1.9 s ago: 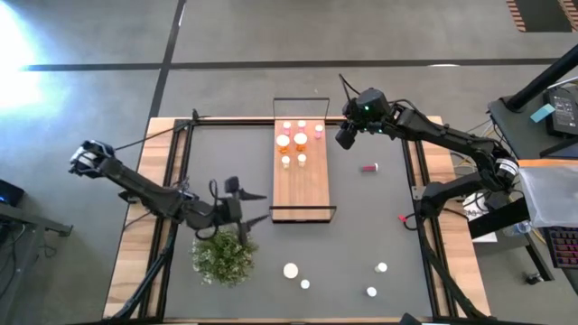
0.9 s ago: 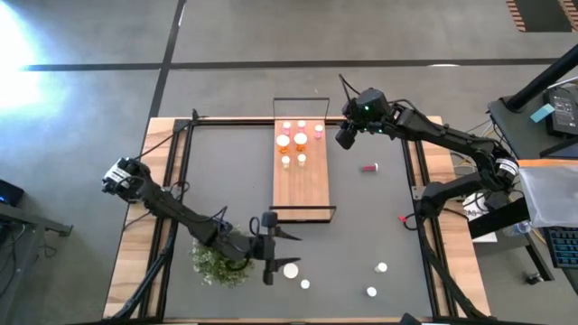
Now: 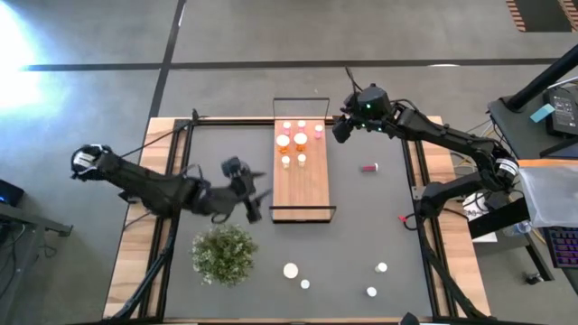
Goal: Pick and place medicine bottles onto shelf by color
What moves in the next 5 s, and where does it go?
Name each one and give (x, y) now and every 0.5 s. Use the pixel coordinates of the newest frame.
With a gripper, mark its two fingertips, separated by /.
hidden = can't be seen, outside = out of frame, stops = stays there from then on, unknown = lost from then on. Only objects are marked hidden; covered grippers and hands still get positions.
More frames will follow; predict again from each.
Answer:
purple bottle with white cap: (369, 168) (369, 168) (369, 168) (369, 168) (369, 168) hidden hidden (368, 169) (364, 172) (359, 172) (353, 171)
robot's left gripper: (265, 174)/(271, 187) (249, 152)/(257, 162) (249, 151)/(256, 161) (249, 151)/(257, 161) (247, 152)/(255, 163) (246, 153)/(254, 164) (245, 153)/(253, 164) stops
robot's right gripper: (334, 117)/(340, 111) (359, 146)/(364, 139) (380, 158)/(384, 150) (373, 170)/(374, 162) (368, 168)/(370, 159) (368, 168)/(373, 161) (370, 172)/(371, 163) (371, 176)/(372, 170) (362, 176)/(368, 175) (347, 172)/(354, 171) (355, 162)/(354, 155)

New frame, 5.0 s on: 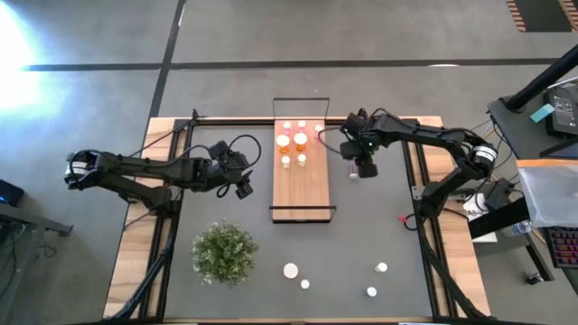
purple bottle with white cap: (353, 171) (353, 171) hidden hidden hidden hidden hidden hidden hidden (332, 151) (323, 168)
robot's right gripper: (355, 162)/(354, 155) (360, 168)/(356, 163) (352, 169)/(347, 163) (357, 172)/(351, 167) (358, 172)/(352, 168) (358, 170)/(353, 165) (362, 168)/(358, 162) (360, 166)/(358, 161) (347, 157)/(347, 152) (332, 155)/(334, 150) (321, 175)/(322, 170)

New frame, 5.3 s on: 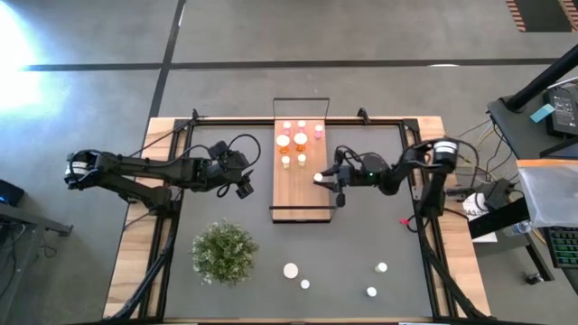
purple bottle with white cap: (318, 178) (312, 181) (312, 181) (305, 180) stops
robot's right gripper: (314, 181)/(314, 175) (308, 185)/(308, 180) (307, 184)/(307, 178) (302, 183)/(301, 177) (301, 184)/(300, 178) (299, 185)/(298, 180) (300, 187)/(299, 180) (300, 187)/(299, 180) (302, 186)/(302, 177) (320, 180)/(320, 171) (327, 176)/(329, 169)

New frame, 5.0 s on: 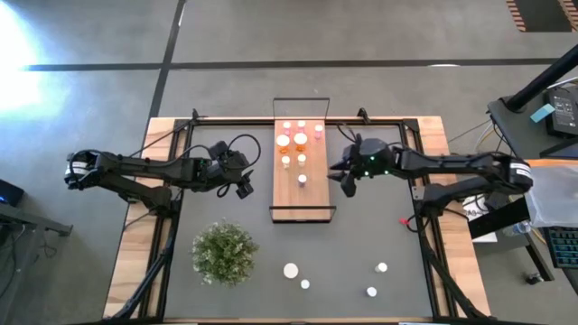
robot's right gripper: (327, 176)/(329, 169) (347, 187)/(349, 180) (366, 213)/(372, 203) (375, 242)/(383, 232) (374, 264)/(382, 251) (376, 271)/(383, 258) (380, 273)/(387, 259) (381, 272)/(387, 261) (382, 270)/(385, 263) (384, 264)/(386, 257) (380, 220)/(382, 214)

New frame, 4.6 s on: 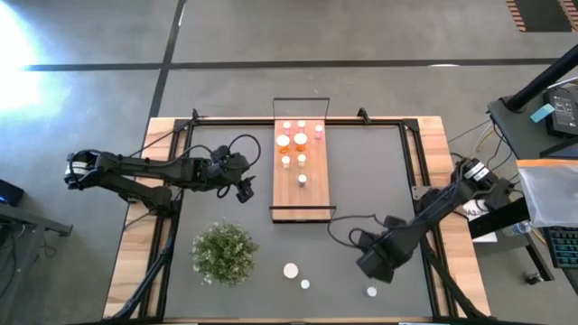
robot's right gripper: (386, 256)/(388, 249) (377, 211)/(379, 204) (365, 180)/(368, 174) (343, 169)/(345, 163) (331, 165)/(332, 159) (323, 163)/(324, 157) (319, 162)/(321, 156) (320, 164)/(321, 158) (321, 166)/(321, 159) (319, 166)/(320, 157) (329, 165)/(331, 154)

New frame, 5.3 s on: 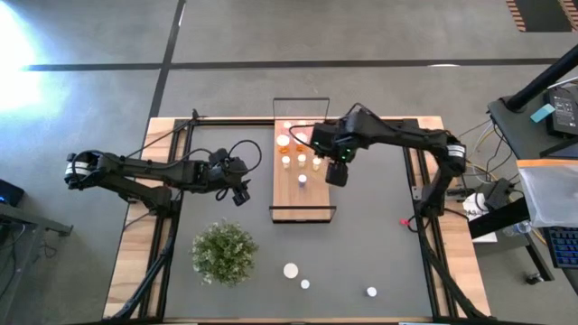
large orange bottle with white cap: (290, 271) (290, 271) (290, 271) (290, 271) (290, 271) (290, 271) (290, 271) (290, 271) (291, 269) (298, 250) (314, 204)
robot's right gripper: (335, 168)/(338, 157) (353, 193)/(358, 182) (348, 252)/(349, 239) (314, 269)/(313, 254) (297, 268)/(296, 248) (289, 277)/(290, 258) (289, 277)/(292, 259) (289, 277)/(292, 260) (289, 274)/(291, 262) (295, 270)/(297, 256) (308, 237)/(311, 221)

